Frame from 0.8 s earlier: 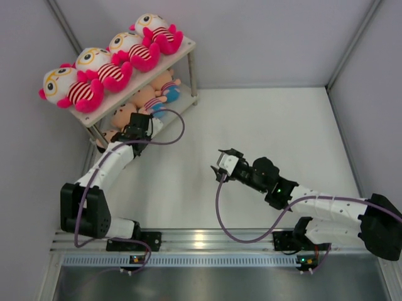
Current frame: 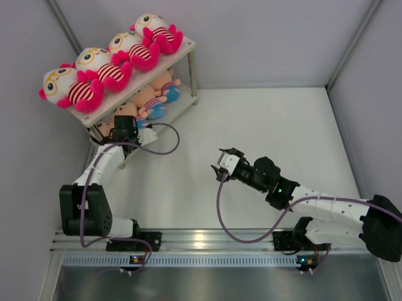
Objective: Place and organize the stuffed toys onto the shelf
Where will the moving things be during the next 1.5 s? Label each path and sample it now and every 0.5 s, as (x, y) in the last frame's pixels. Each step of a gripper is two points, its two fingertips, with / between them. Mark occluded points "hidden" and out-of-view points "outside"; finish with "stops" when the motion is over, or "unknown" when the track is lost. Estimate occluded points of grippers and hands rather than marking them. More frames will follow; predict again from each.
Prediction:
robot's left gripper: (121, 145)/(121, 145) (118, 136)/(126, 150) (130, 139)/(146, 153) (110, 188)/(129, 199)
robot's right gripper: (211, 164)/(219, 149) (211, 160)/(220, 146) (233, 143)/(248, 136) (278, 144)/(302, 148)

